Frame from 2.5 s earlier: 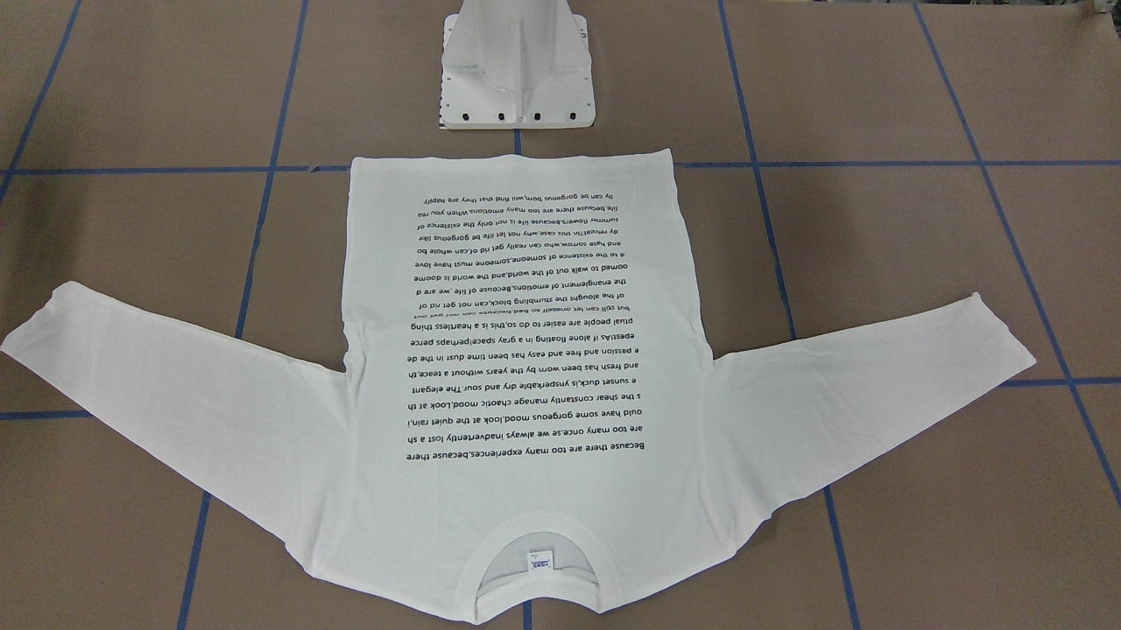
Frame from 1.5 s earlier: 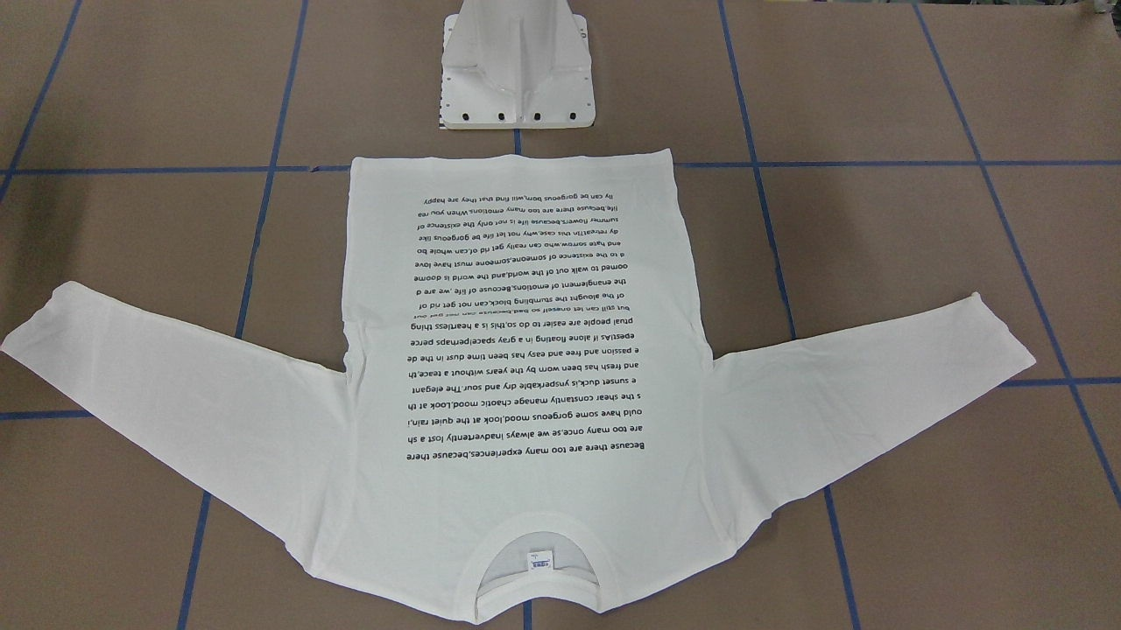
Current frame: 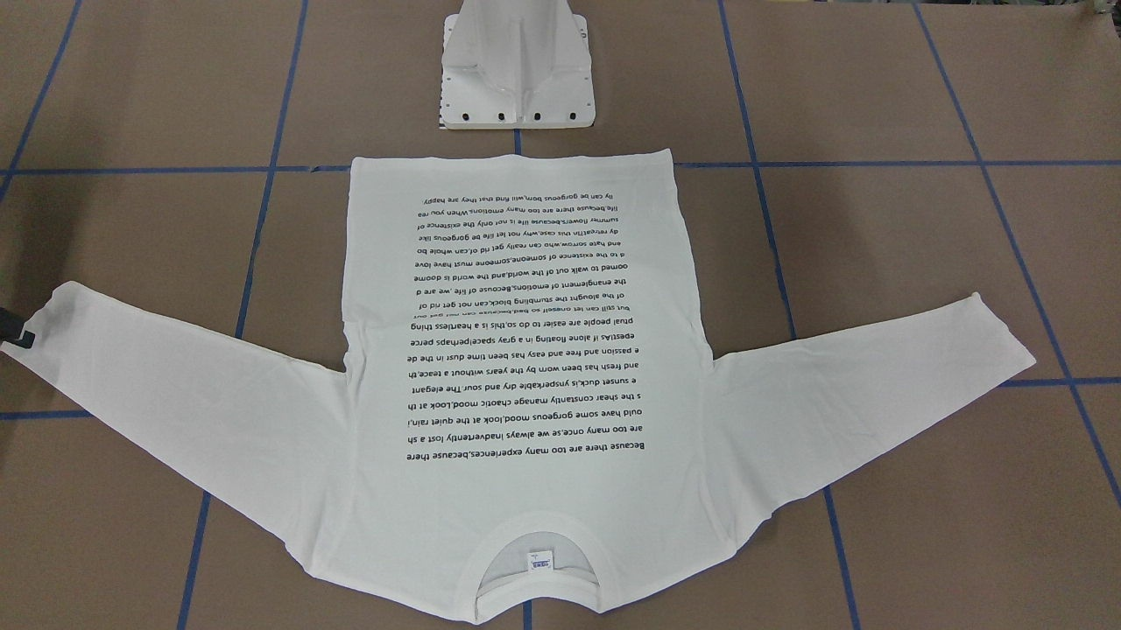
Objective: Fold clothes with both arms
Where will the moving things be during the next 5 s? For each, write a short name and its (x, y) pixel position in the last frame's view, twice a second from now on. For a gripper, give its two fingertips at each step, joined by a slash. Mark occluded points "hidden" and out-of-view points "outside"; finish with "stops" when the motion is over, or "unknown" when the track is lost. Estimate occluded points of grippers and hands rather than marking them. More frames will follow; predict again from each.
white long-sleeved shirt with black text: (524, 392) (526, 392) (528, 392) (535, 393) (556, 395) (565, 395) (572, 394) stops
robot's left gripper: outside outside outside outside outside outside outside outside outside outside/(1062, 252) (1102, 318)/(1036, 303)
robot's right gripper: (30, 343)/outside (21, 348)/(3, 348) (29, 345)/(28, 346) (94, 347)/(92, 347) (318, 381)/(317, 381) (532, 404)/(530, 403) (649, 344)/(647, 344) (676, 330)/(674, 331) (717, 344)/(691, 341) (716, 327)/(649, 317) (480, 338)/(424, 323)

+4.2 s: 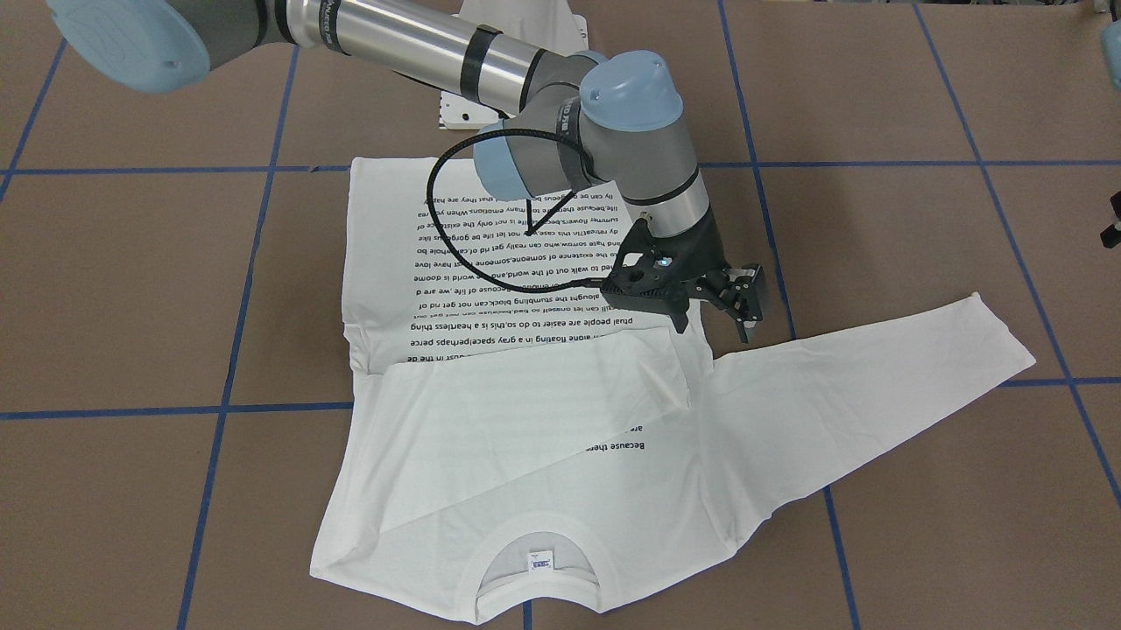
robot's left gripper: outside/(1106, 243) (1110, 290)/(1041, 272) (1093, 339)/(1030, 327) (1084, 355)/(1032, 350) (1058, 358)/(1014, 353) (1035, 357)/(1000, 351) (1023, 356)/(1005, 353) (1012, 356)/(1012, 356) (1025, 352)/(1005, 349) stops
robot's right gripper: (741, 339)/(687, 332) (617, 328)/(555, 315) (333, 346)/(278, 332) (173, 346)/(114, 339) (163, 346)/(104, 340) (161, 347)/(103, 341) (162, 346)/(104, 340) (160, 343)/(101, 337) stops

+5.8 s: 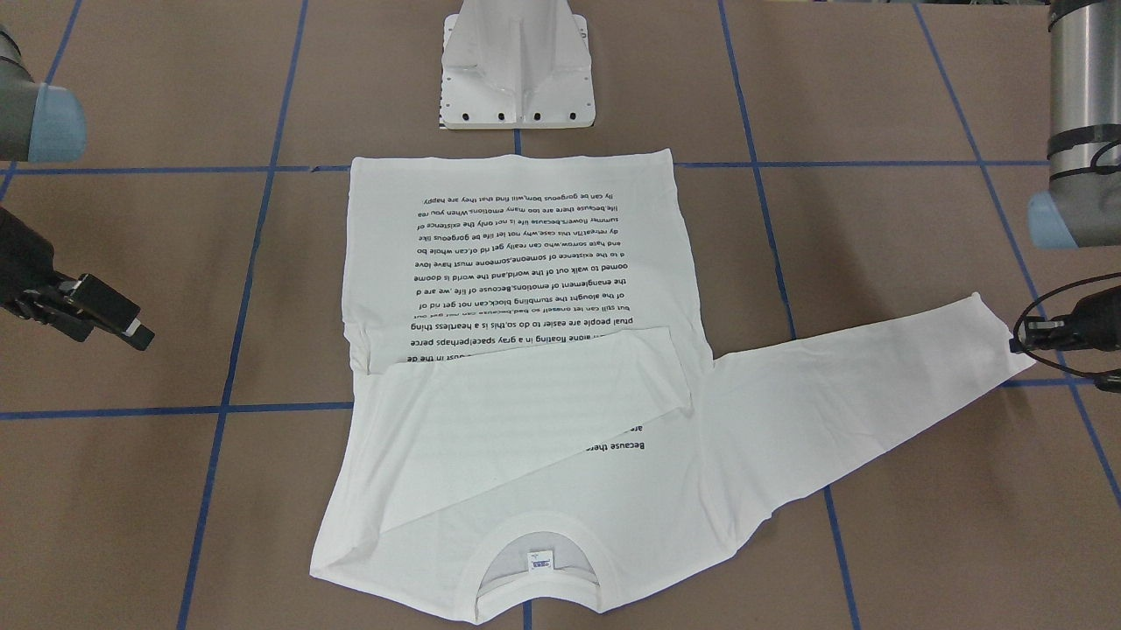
white long-sleeved shirt with black text: (580, 394) (580, 394) (580, 394) (580, 394) (580, 394) (579, 394) (578, 394) (561, 393) (544, 392) (525, 389) (524, 389)
robot's left gripper: (1011, 348)/(1011, 348) (1039, 350)/(1026, 348) (1044, 358)/(1013, 354) (1030, 355)/(999, 351) (1029, 356)/(1002, 353) (1017, 356)/(1010, 355) (996, 359)/(996, 358) (877, 345)/(876, 345) (613, 312)/(612, 312) (395, 323)/(394, 323) (365, 346)/(364, 346)
robot's right gripper: (147, 344)/(90, 336) (142, 344)/(85, 337) (138, 342)/(81, 334) (137, 341)/(80, 334) (134, 339)/(78, 331) (133, 339)/(77, 331) (130, 339)/(74, 331) (91, 347)/(31, 340) (37, 354)/outside (30, 356)/outside (36, 349)/outside

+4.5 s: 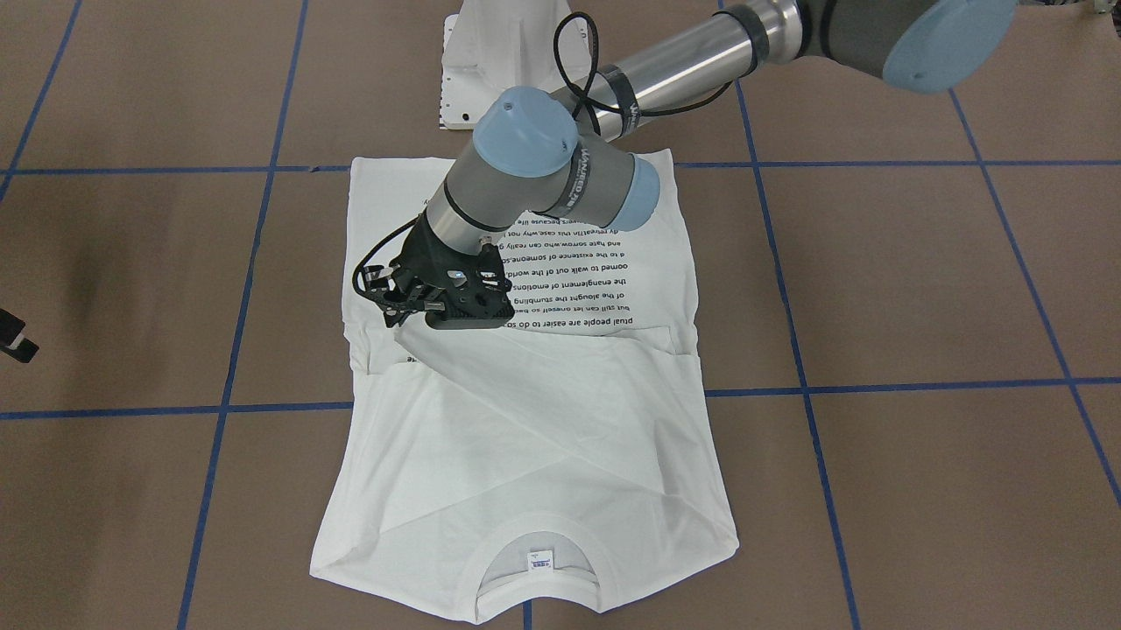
robot's left gripper: (393, 324)/(392, 324) (365, 346)/(363, 346) (382, 350)/(345, 351) (401, 336)/(359, 337) (485, 315)/(446, 313) (570, 293)/(529, 286) (662, 229)/(622, 217) (689, 208)/(648, 194) stops
robot's right gripper: (30, 356)/outside (36, 349)/outside (39, 345)/outside (52, 336)/outside (134, 305)/(86, 294) (214, 261)/(170, 247) (286, 219)/(247, 201) (337, 184)/(303, 164) (366, 166)/(332, 145) (387, 167)/(353, 146) (380, 171)/(351, 152)

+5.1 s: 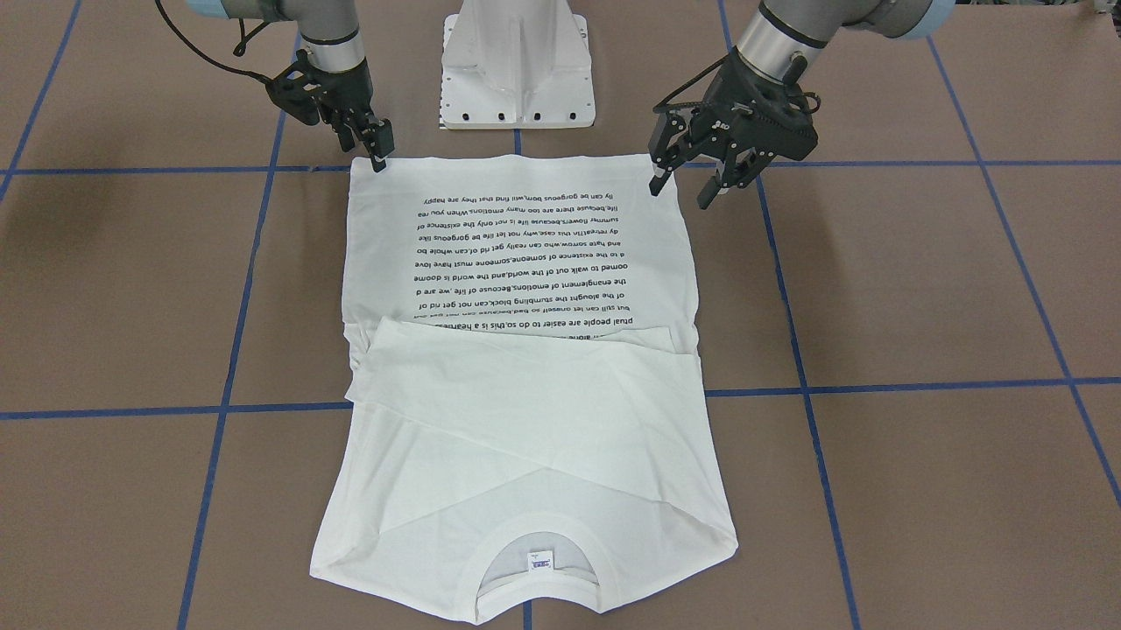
robot's left gripper: (698, 207)/(653, 195) (699, 207)/(655, 195) (701, 207)/(657, 194) (702, 206)/(657, 193) (689, 192)/(648, 186) (684, 161)/(649, 164) (679, 144)/(650, 151) (673, 147)/(649, 152) (673, 150)/(652, 155) (669, 152)/(654, 156) (659, 152)/(659, 152)

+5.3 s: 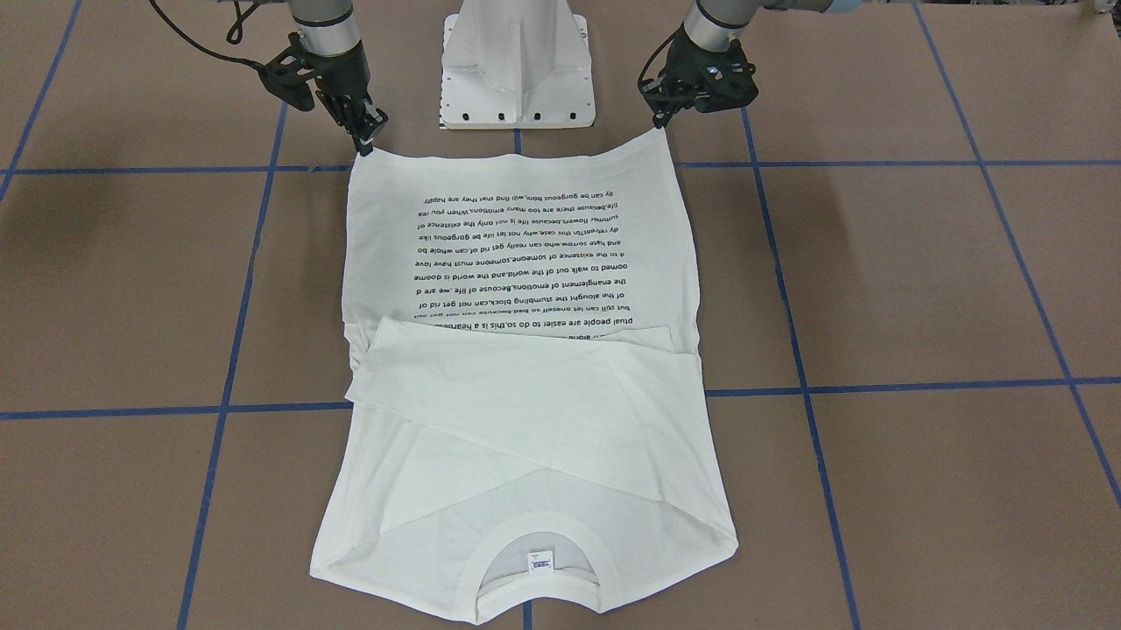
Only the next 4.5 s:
white long-sleeved shirt with black text: (524, 385) (519, 364) (515, 346) (515, 362) (516, 402) (516, 422) (515, 429) stops
robot's left gripper: (656, 128)/(656, 128) (649, 102)/(649, 102) (639, 82)/(639, 82) (634, 174)/(634, 174) (674, 302)/(674, 302) (699, 394)/(698, 394) (718, 441)/(718, 441) (719, 449)/(719, 449) (737, 454)/(720, 457) (751, 454)/(729, 457)
robot's right gripper: (366, 154)/(365, 154) (360, 118)/(359, 118) (347, 127)/(346, 126) (345, 199)/(344, 199) (323, 319)/(323, 319) (315, 432)/(314, 431) (306, 495)/(305, 494) (308, 503)/(307, 502) (318, 519)/(287, 493) (324, 437)/(292, 410)

